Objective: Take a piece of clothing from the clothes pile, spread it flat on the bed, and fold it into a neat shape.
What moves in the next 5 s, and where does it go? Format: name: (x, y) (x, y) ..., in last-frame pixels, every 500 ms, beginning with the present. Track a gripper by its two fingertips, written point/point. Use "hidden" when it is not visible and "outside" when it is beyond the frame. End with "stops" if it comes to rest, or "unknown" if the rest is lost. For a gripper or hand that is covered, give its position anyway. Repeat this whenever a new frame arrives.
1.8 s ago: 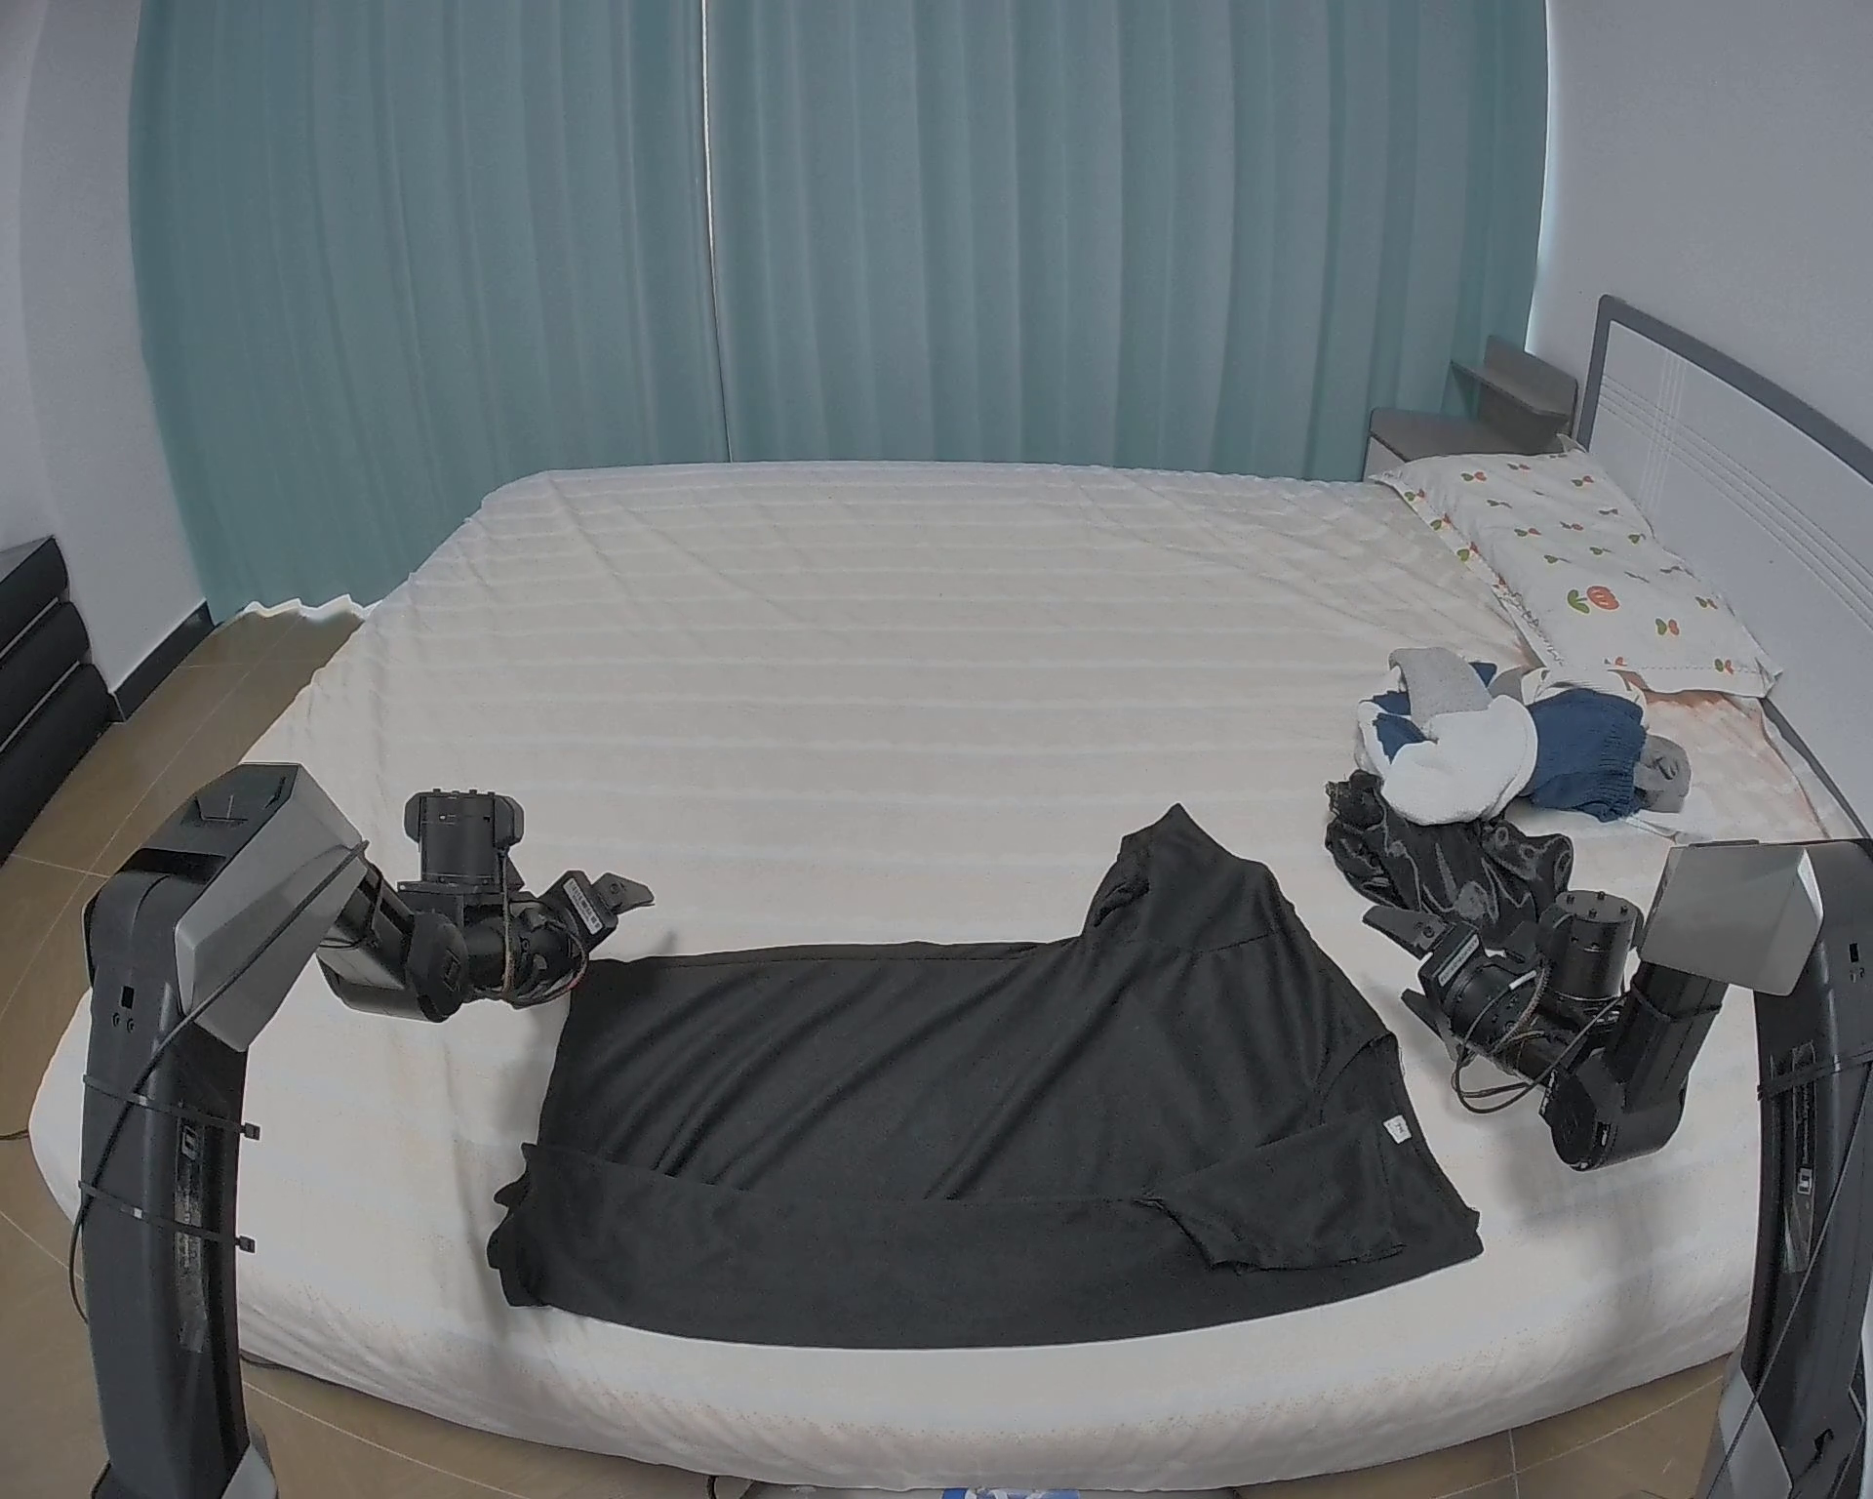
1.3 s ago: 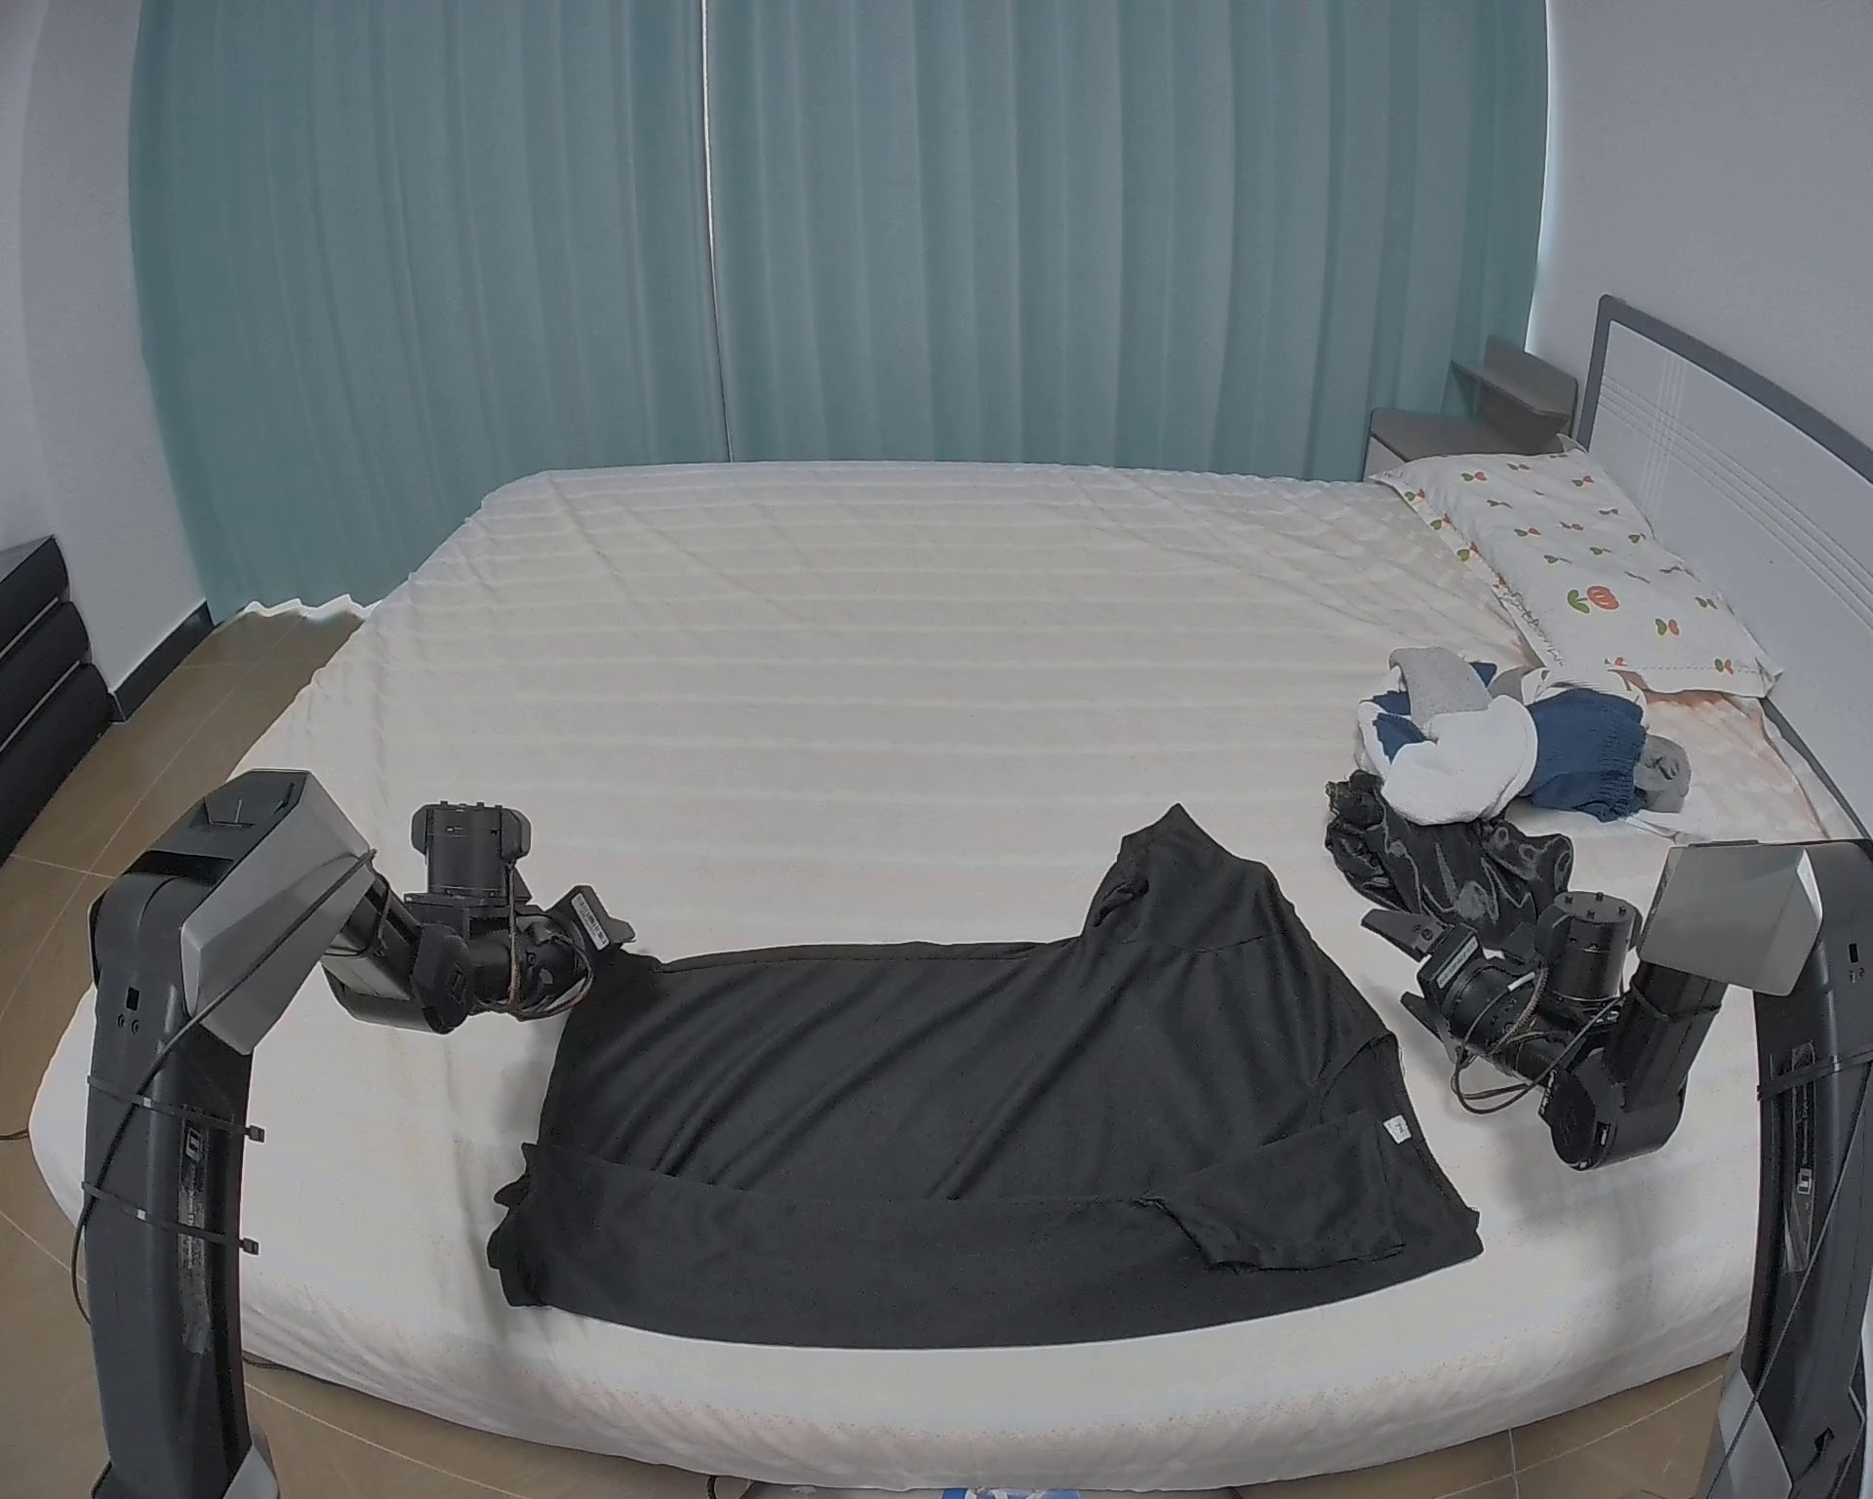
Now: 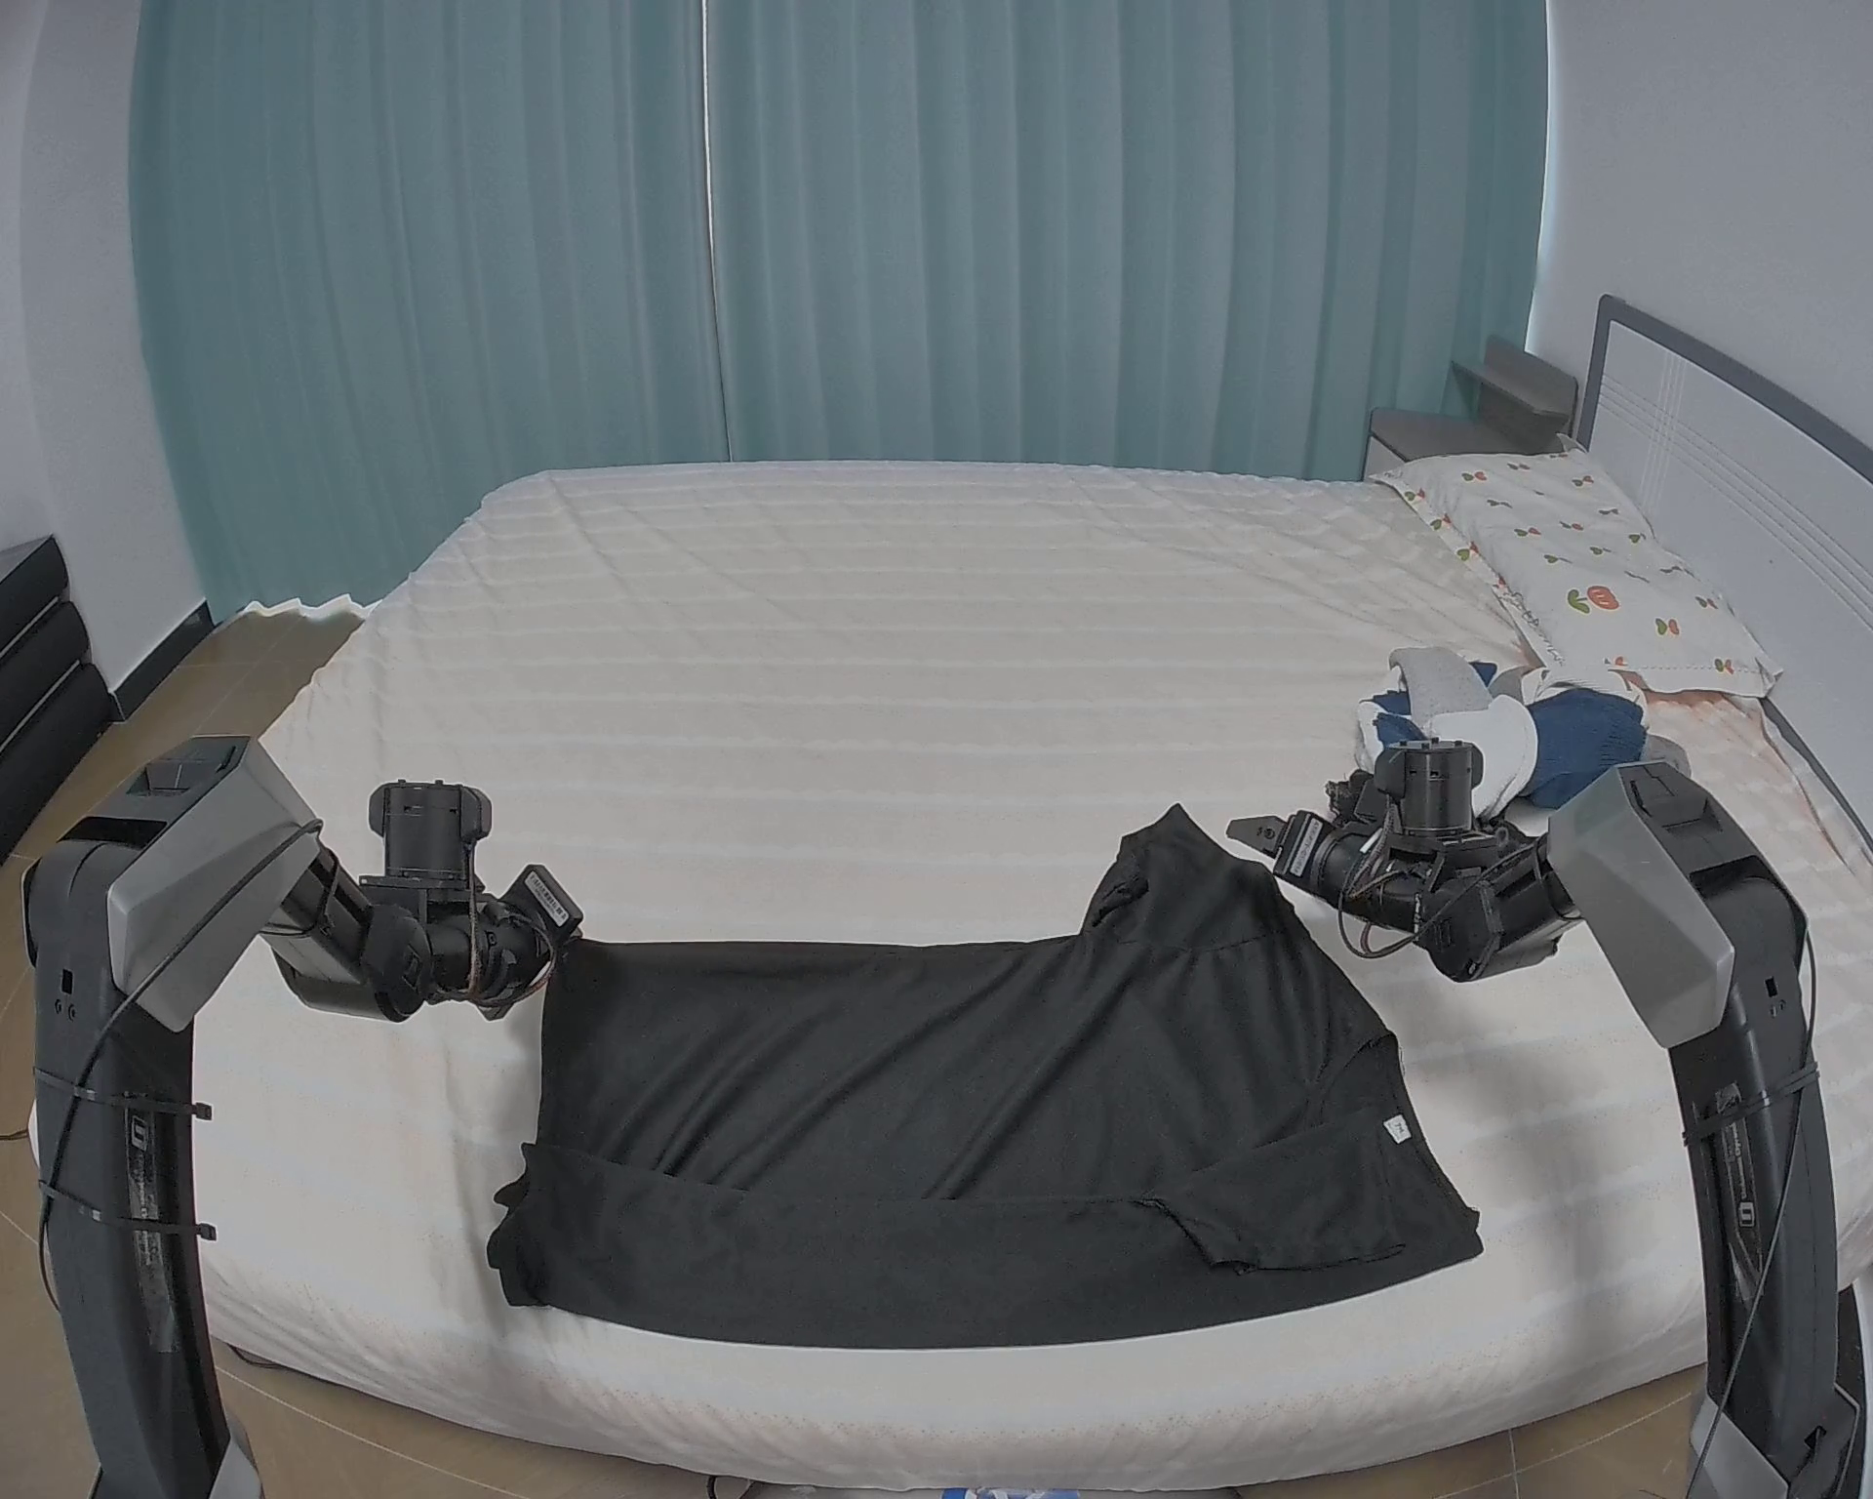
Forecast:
black T-shirt: (992, 1115) (992, 1115) (987, 1111) (983, 1105) (979, 1103) (977, 1108) (974, 1113) (973, 1118) (978, 1138) (983, 1158) (983, 1168)
robot's left gripper: (573, 938)/(578, 933) (569, 938)/(575, 932) (552, 924)/(557, 918) (535, 896)/(539, 890) (529, 891)/(535, 886) (524, 918)/(530, 914) (518, 894)/(524, 889) (532, 907)/(538, 903) (528, 952)/(535, 949) (525, 1010)/(533, 1009) (514, 1050)/(521, 1050)
robot's right gripper: (1242, 817)/(1321, 862) (1244, 848)/(1292, 876) (1283, 851)/(1287, 854) (1307, 836)/(1311, 839) (1339, 825)/(1343, 829) (1360, 844)/(1364, 847) (1352, 884)/(1356, 887) (1322, 884)/(1326, 886) (1350, 920)/(1353, 923) (1360, 971)/(1364, 973) (1381, 1011)/(1385, 1013)

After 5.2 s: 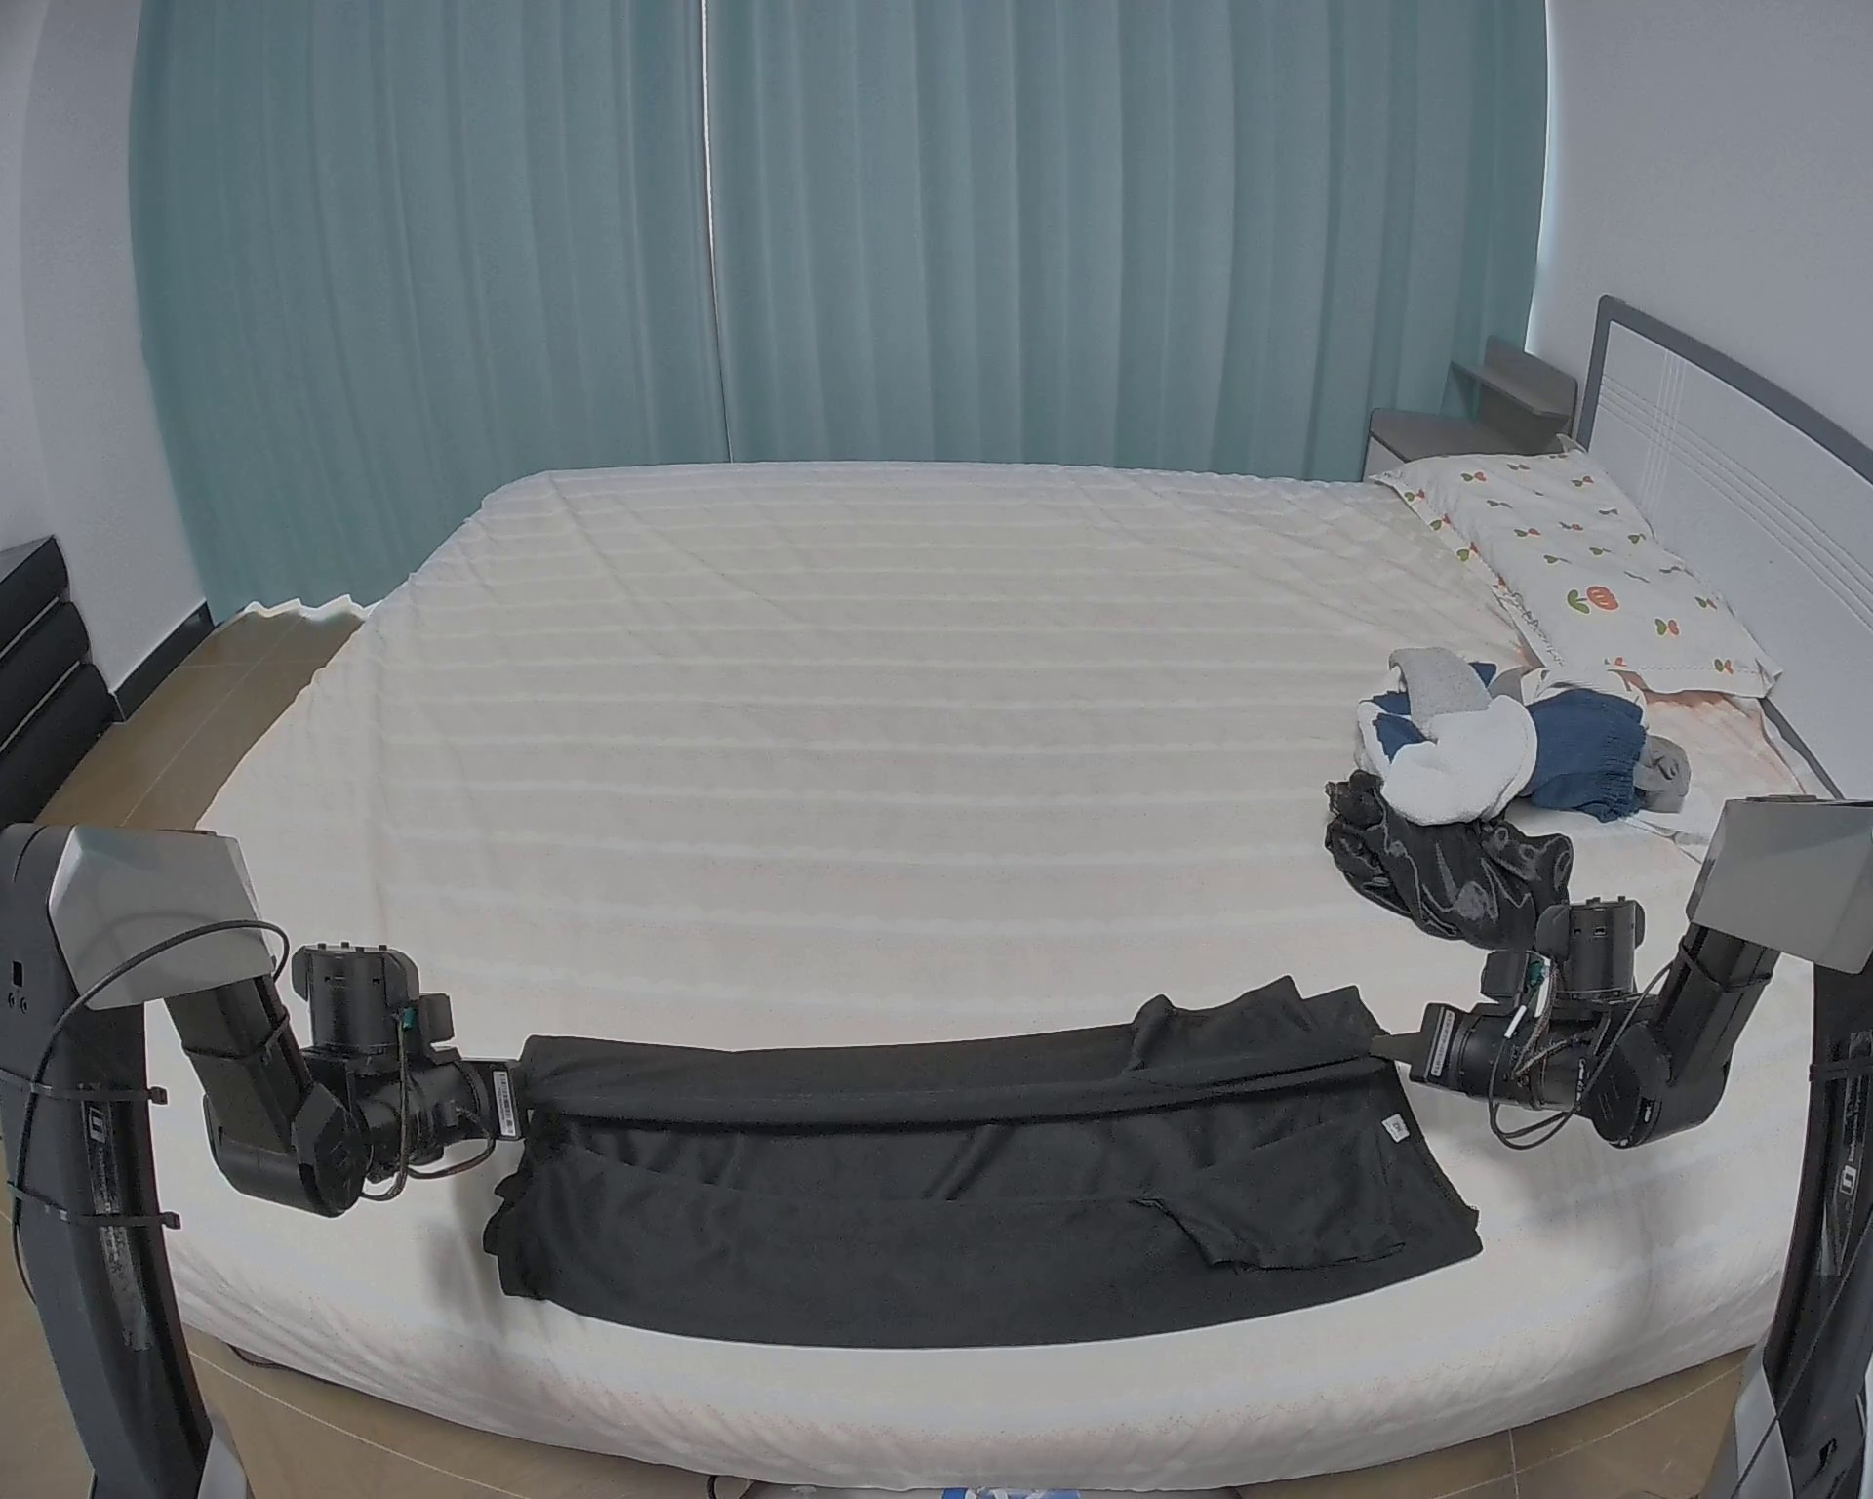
robot's left gripper: (508, 1073)/(516, 1073) (502, 1119)/(510, 1120) (507, 1145)/(514, 1146) (463, 1140)/(564, 1152) (398, 1124)/(506, 1125) (434, 1039)/(526, 992) (526, 1074)/(611, 1010) (530, 1089)/(616, 1027) (539, 1057)/(544, 1053) (519, 1032)/(524, 1028) (521, 1044)/(525, 1040)
robot's right gripper: (1383, 1034)/(1387, 1035) (1396, 1078)/(1400, 1079) (1391, 1088)/(1395, 1088) (1349, 1083)/(1425, 1097) (1373, 985)/(1437, 1027) (1350, 930)/(1400, 1000) (1334, 925)/(1376, 999) (1333, 937)/(1375, 1010) (1332, 943)/(1375, 1014) (1315, 945)/(1362, 1014) (1318, 949)/(1366, 1018)

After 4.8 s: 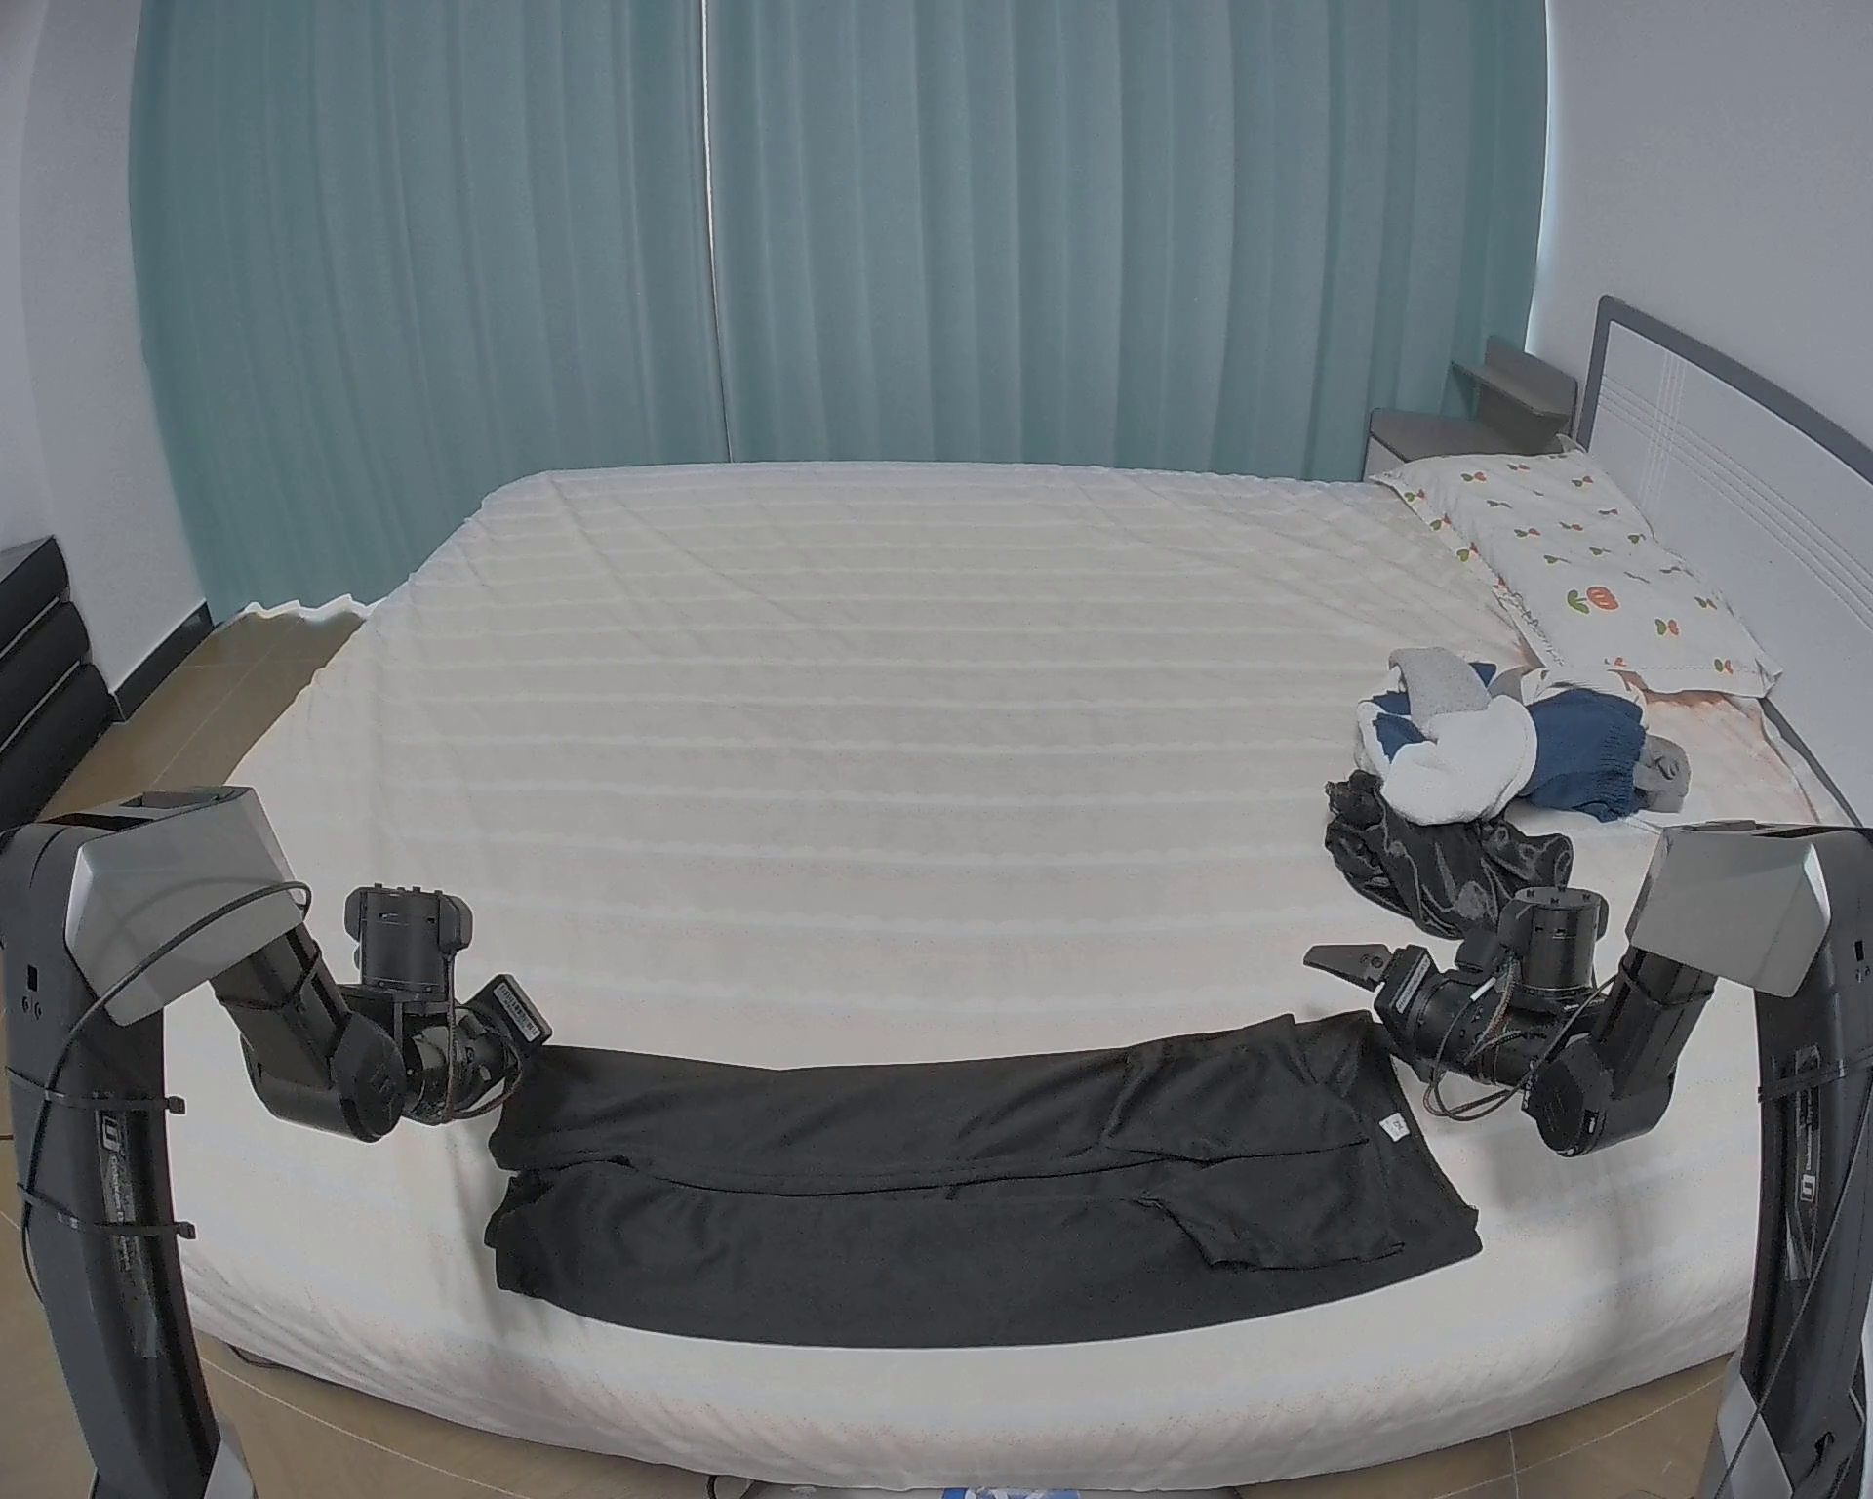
robot's left gripper: (519, 1040)/(524, 1036) (521, 1047)/(526, 1043) (522, 1049)/(527, 1045) (522, 1052)/(527, 1048) (515, 1060)/(537, 1042) (478, 1081)/(559, 1008) stops
robot's right gripper: (1314, 946)/(1362, 1014) (1319, 974)/(1373, 1036) (1318, 987)/(1352, 1024) (1358, 990)/(1361, 994) (1339, 961)/(1384, 1011) (1304, 939)/(1368, 992) (1272, 1026)/(1339, 1058) (1332, 1081)/(1336, 1082) (1309, 1024)/(1384, 1052) (1271, 1000)/(1340, 1024) (1305, 995)/(1309, 997)

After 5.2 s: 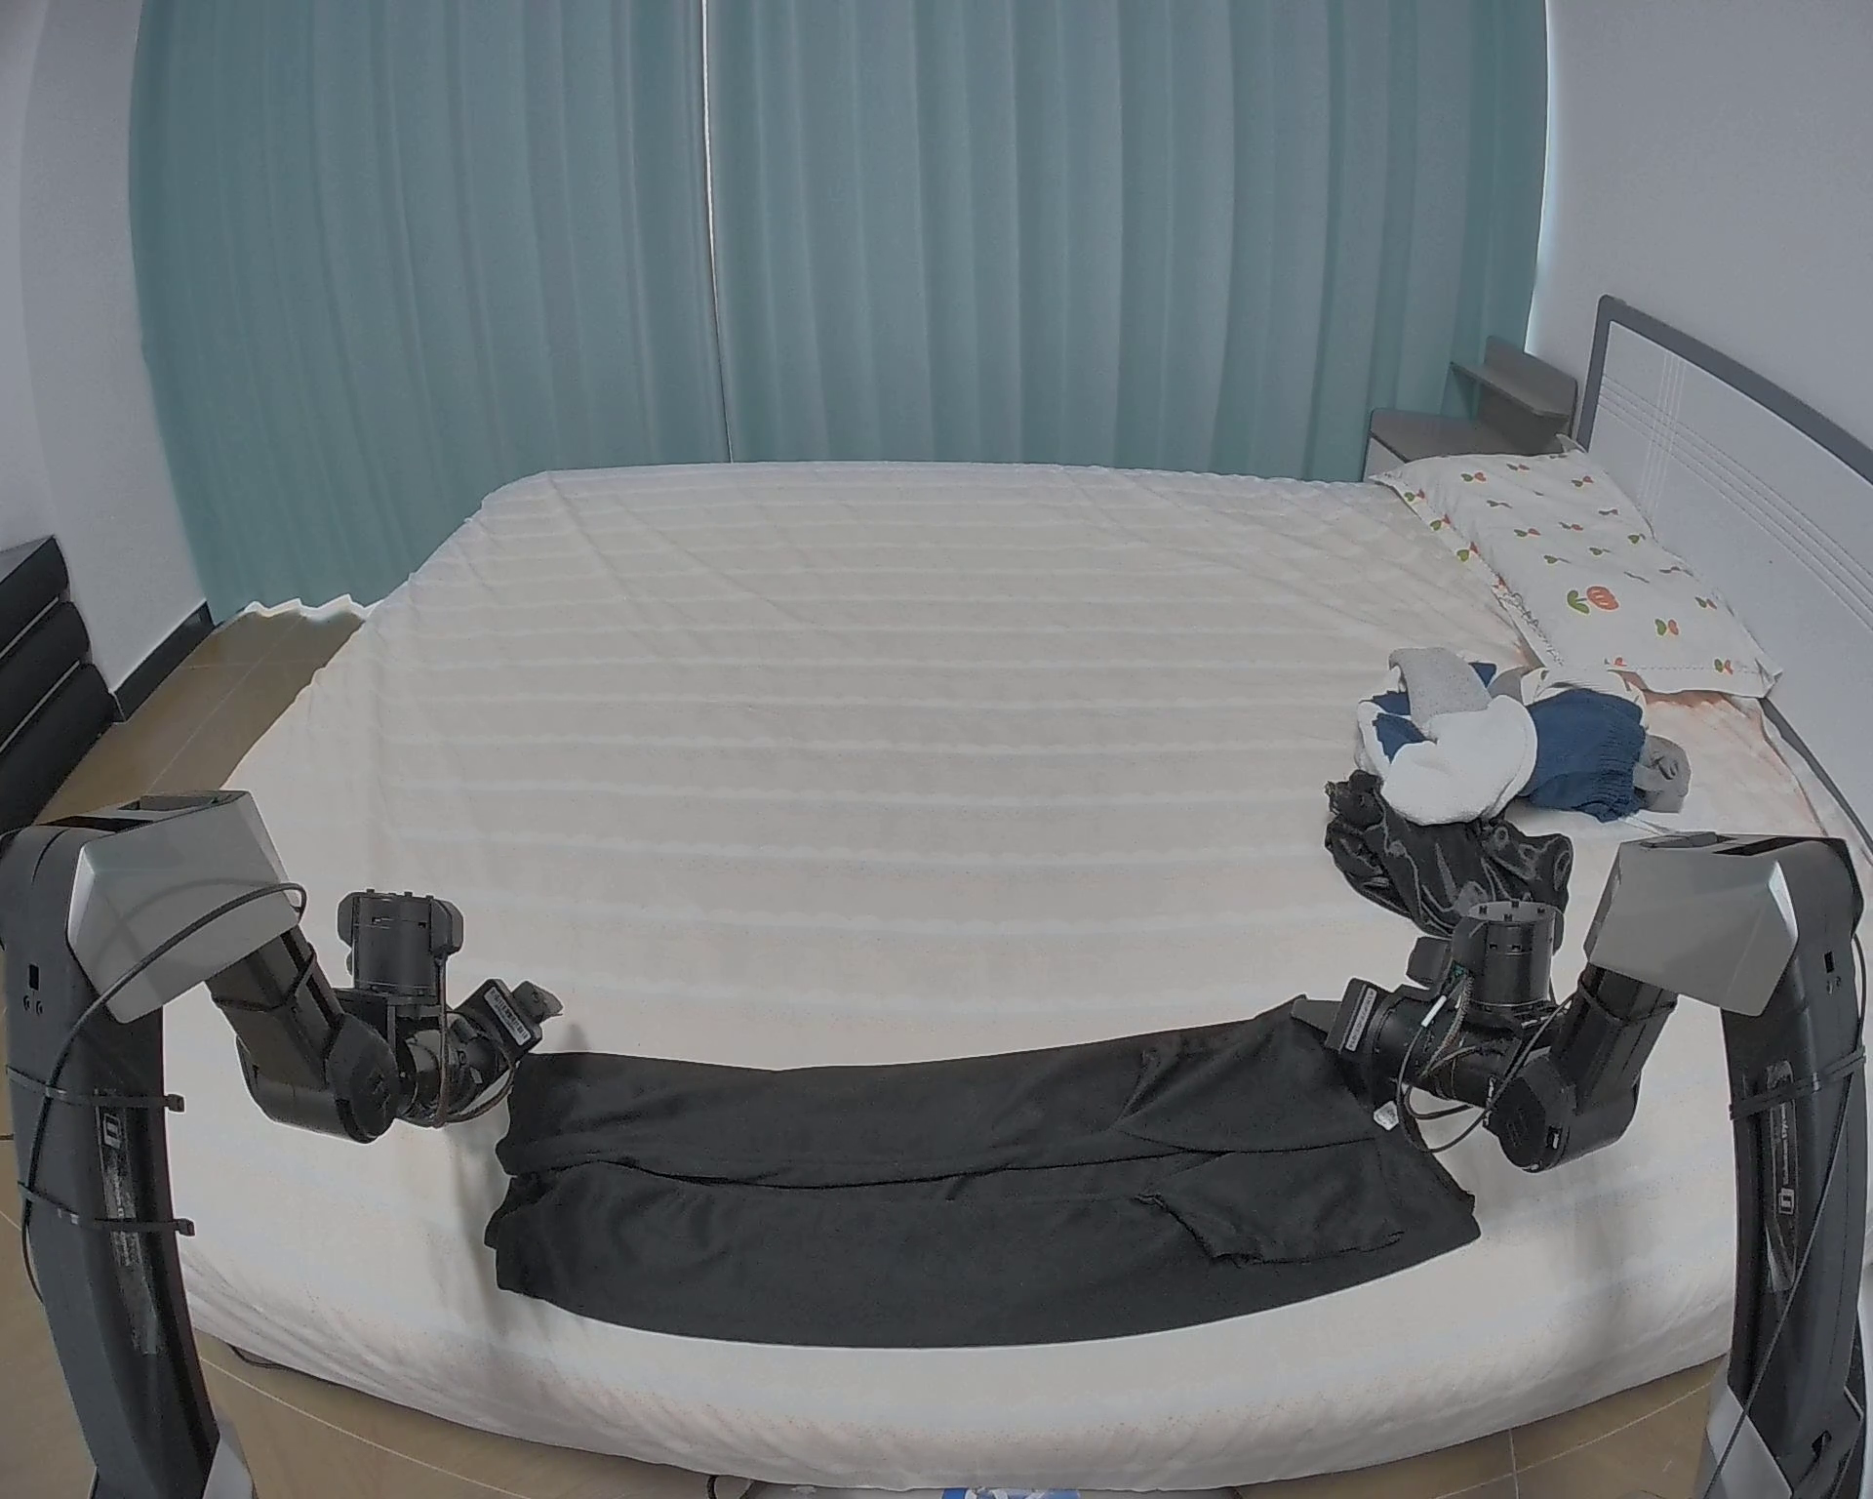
robot's left gripper: (473, 1079)/(554, 1006) (473, 1078)/(554, 1005) (468, 1078)/(549, 1005) (468, 1079)/(549, 1005) (468, 1078)/(549, 1004) (468, 1079)/(549, 1005) (468, 1079)/(549, 1005) (468, 1079)/(549, 1005) (468, 1081)/(550, 1009) (450, 1047)/(535, 970) (478, 1155)/(563, 1081)
robot's right gripper: (1301, 995)/(1311, 999) (1268, 954)/(1348, 984) (1143, 1000)/(1246, 994) (1162, 1036)/(1186, 1031) (1154, 1005)/(1159, 1004) (1114, 985)/(1219, 975) (1206, 959)/(1305, 981) (1269, 983)/(1274, 984) (1266, 970)/(1306, 982) (1298, 931)/(1364, 1014) (1340, 916)/(1385, 1011)

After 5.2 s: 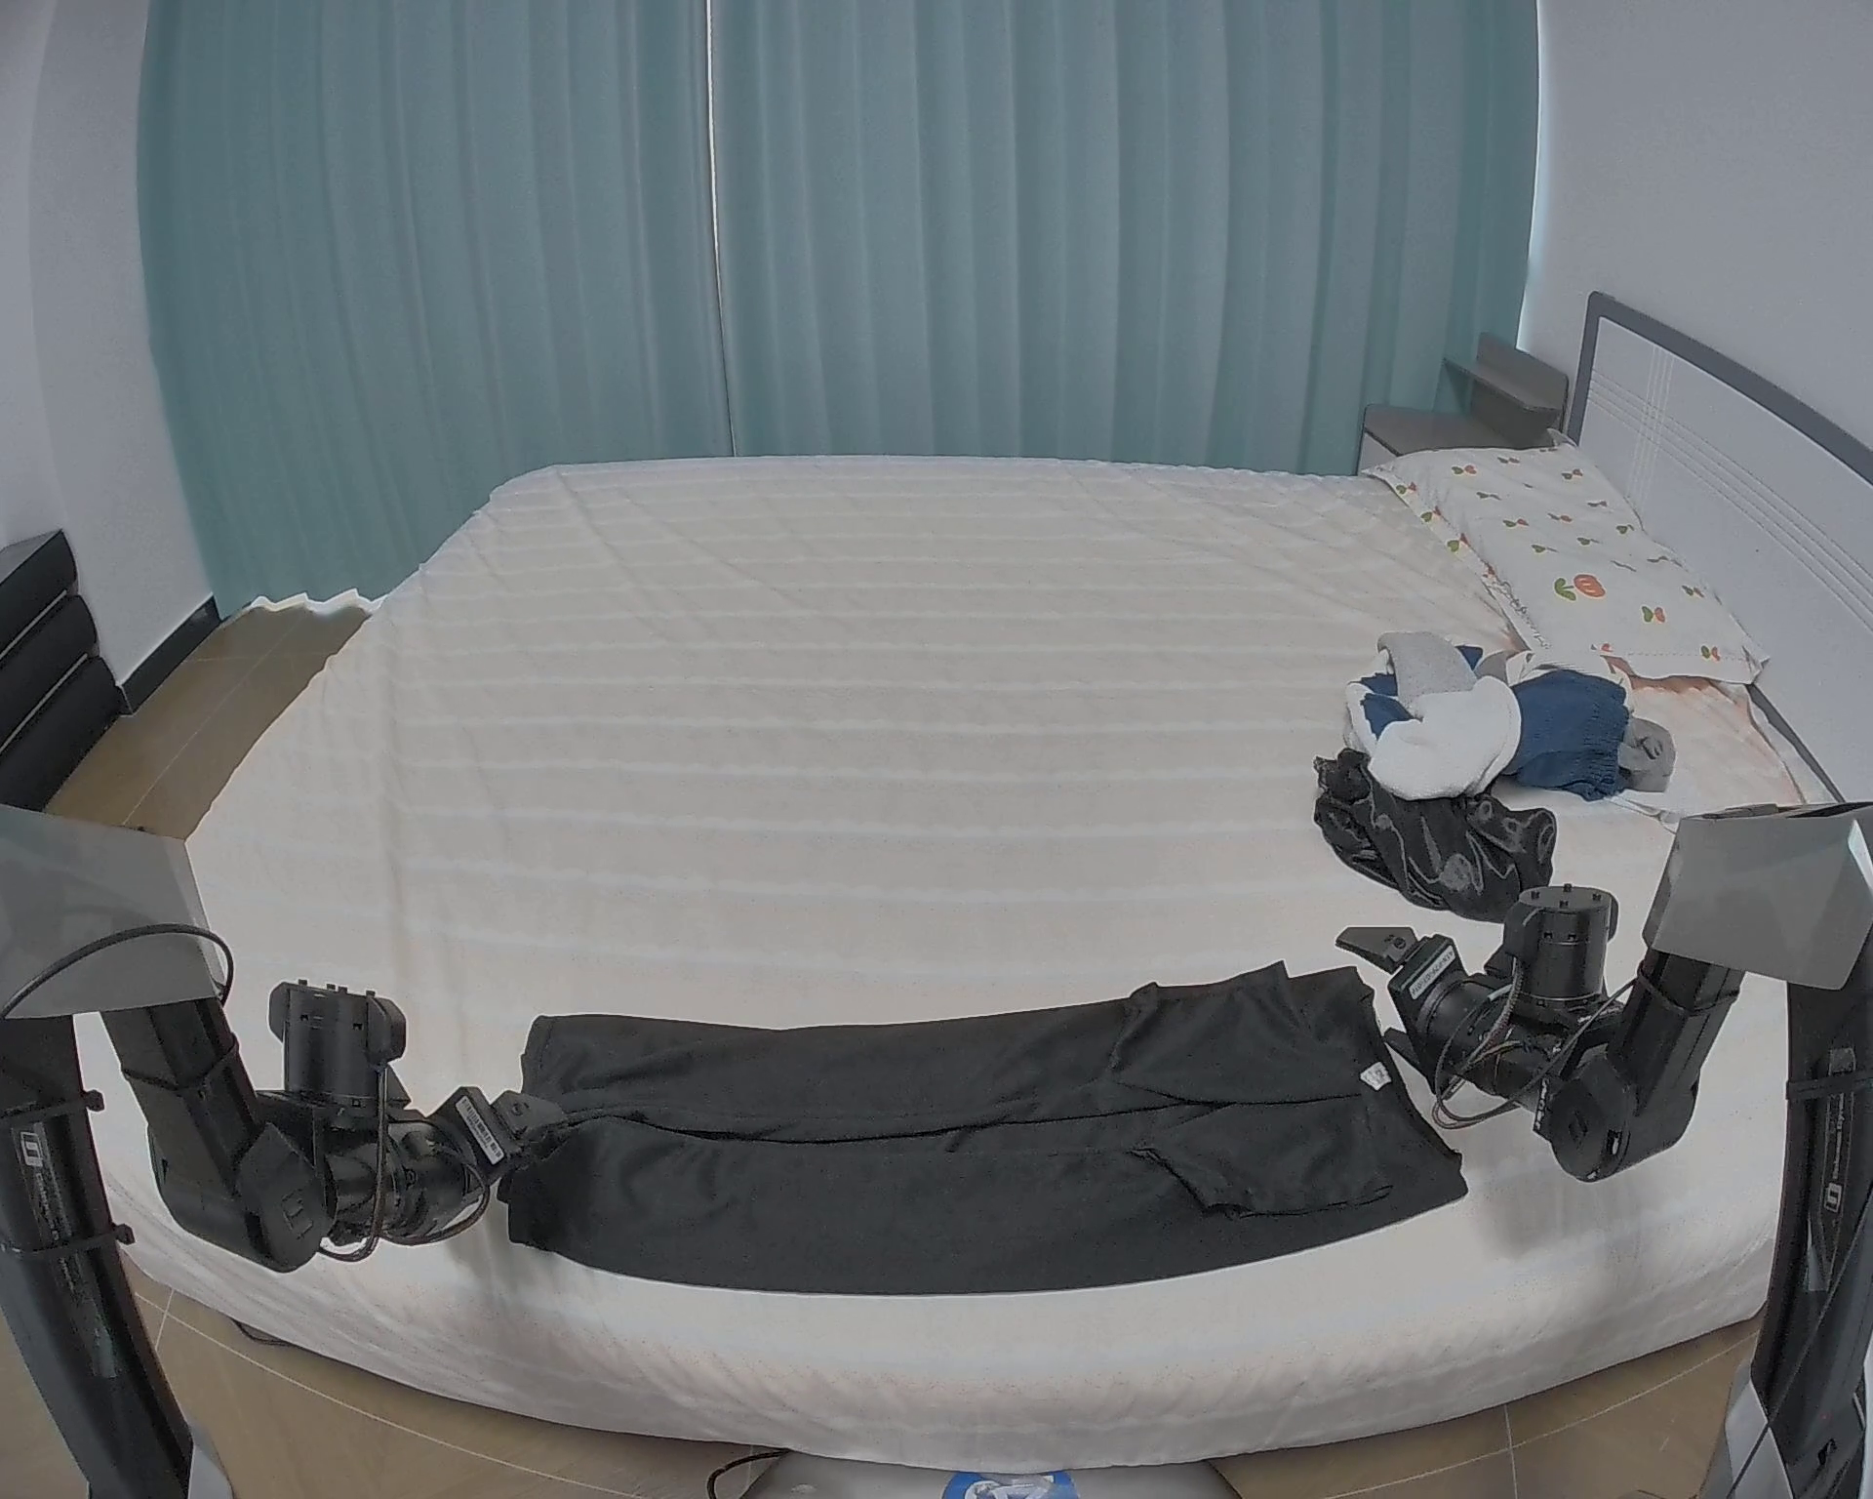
robot's left gripper: (478, 1190)/(562, 1116) (479, 1181)/(572, 1141) (483, 1226)/(579, 1208) (515, 1237)/(521, 1236) (485, 1247)/(512, 1244) (435, 1199)/(528, 1161) (492, 1142)/(576, 1091) (507, 1124)/(512, 1122) (490, 1128)/(513, 1117) (447, 1137)/(535, 1085) (497, 1108)/(593, 1084)

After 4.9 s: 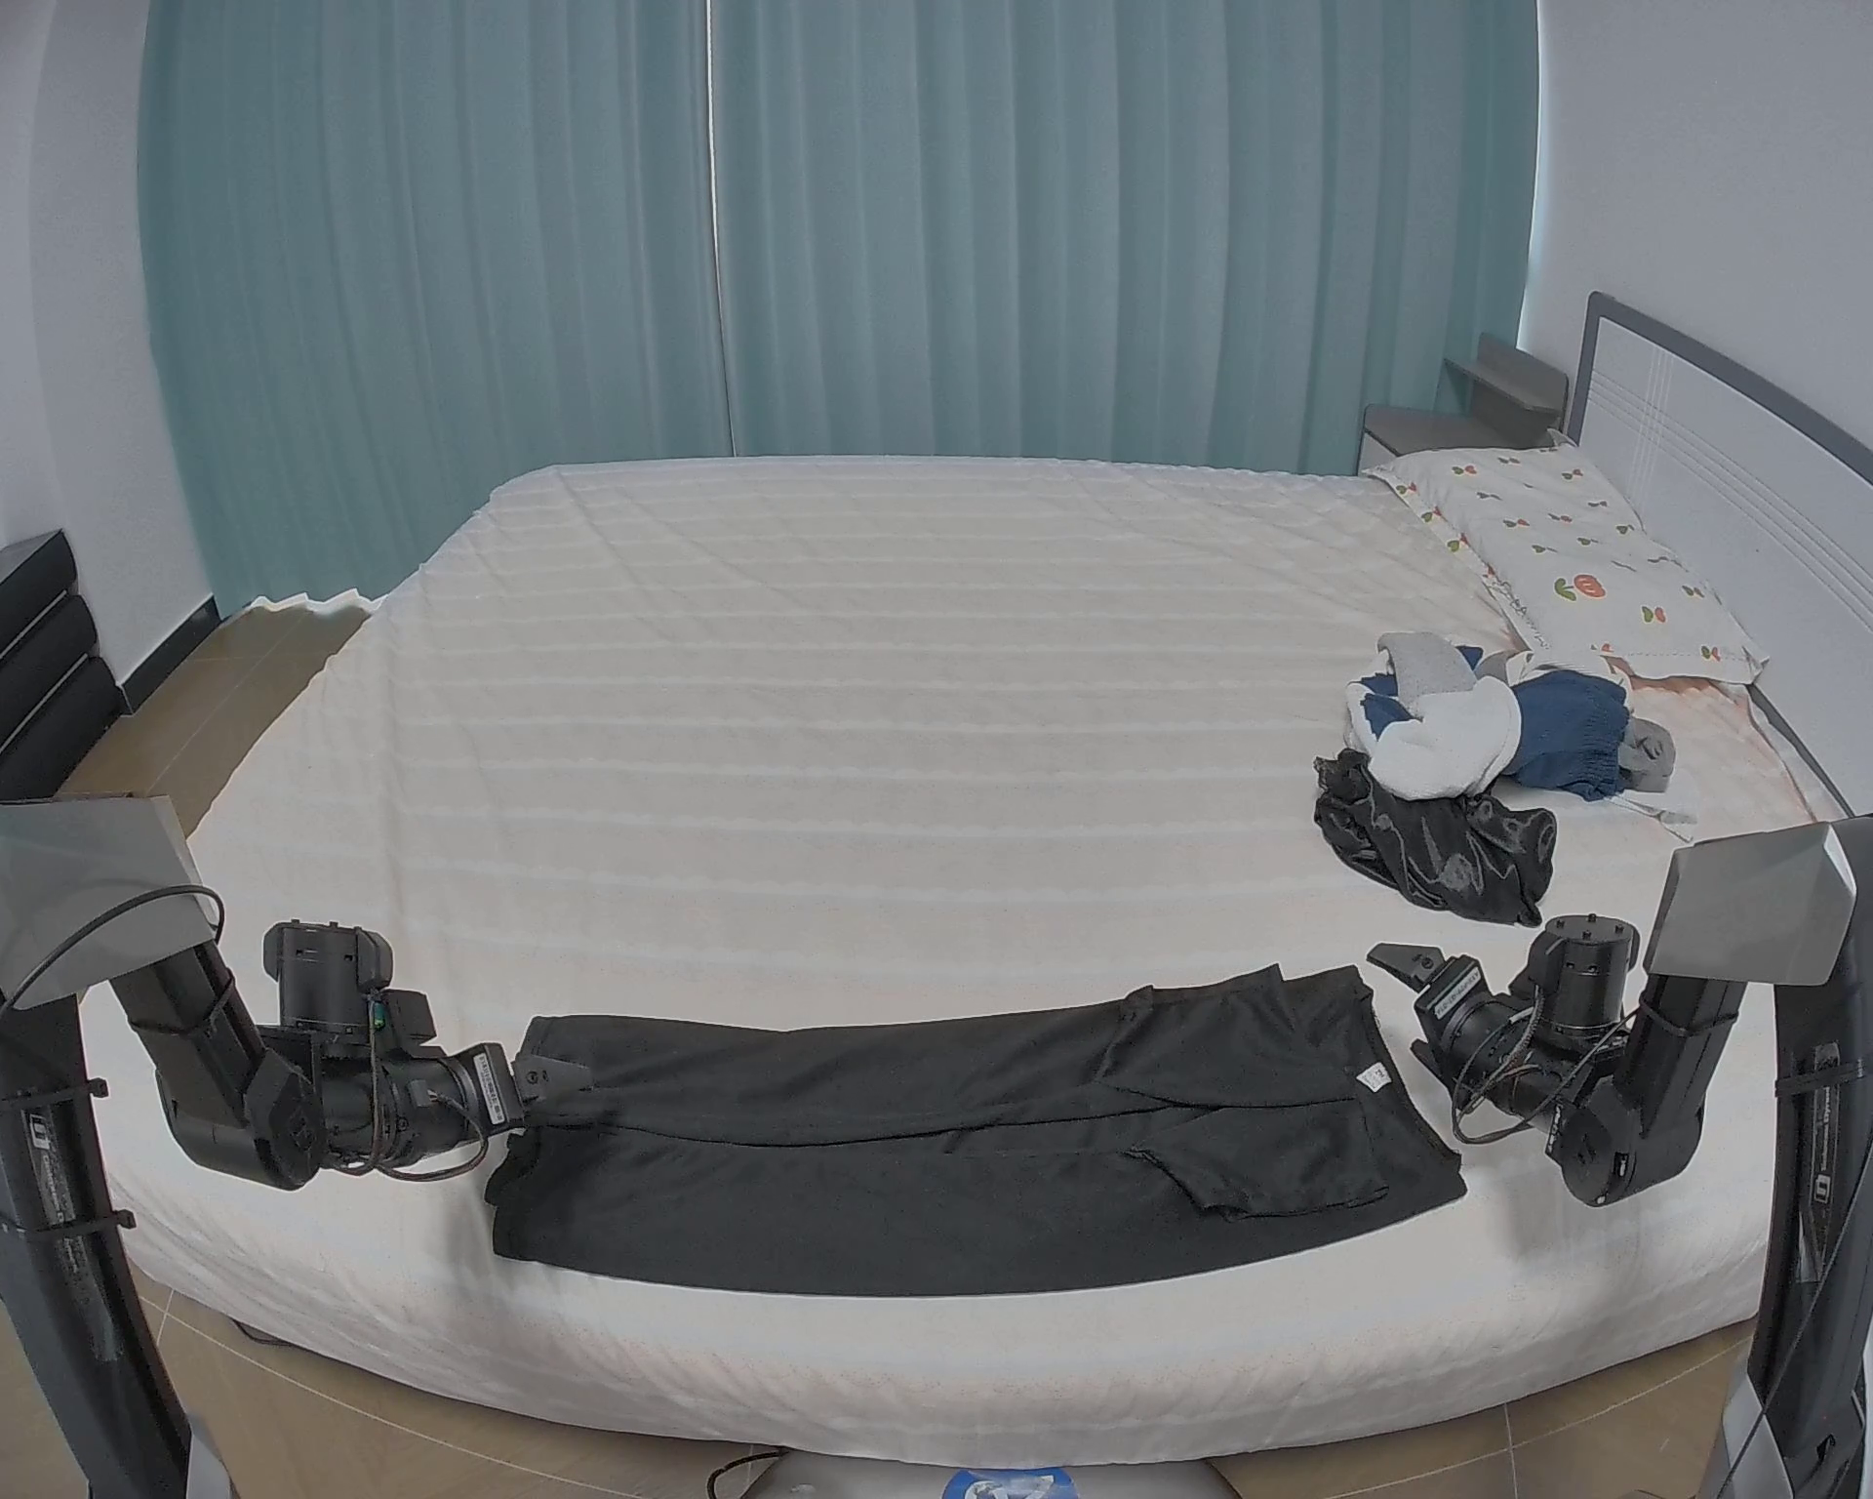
robot's left gripper: (494, 1111)/(588, 1075) (500, 1109)/(602, 1092) (519, 1114)/(621, 1100) (556, 1116)/(597, 1111) (539, 1102)/(546, 1101) (512, 1082)/(519, 1080) (501, 1076)/(509, 1074) (486, 1072)/(492, 1070) (497, 1079)/(504, 1078) (483, 1104)/(576, 1082) (514, 1101)/(557, 1093)

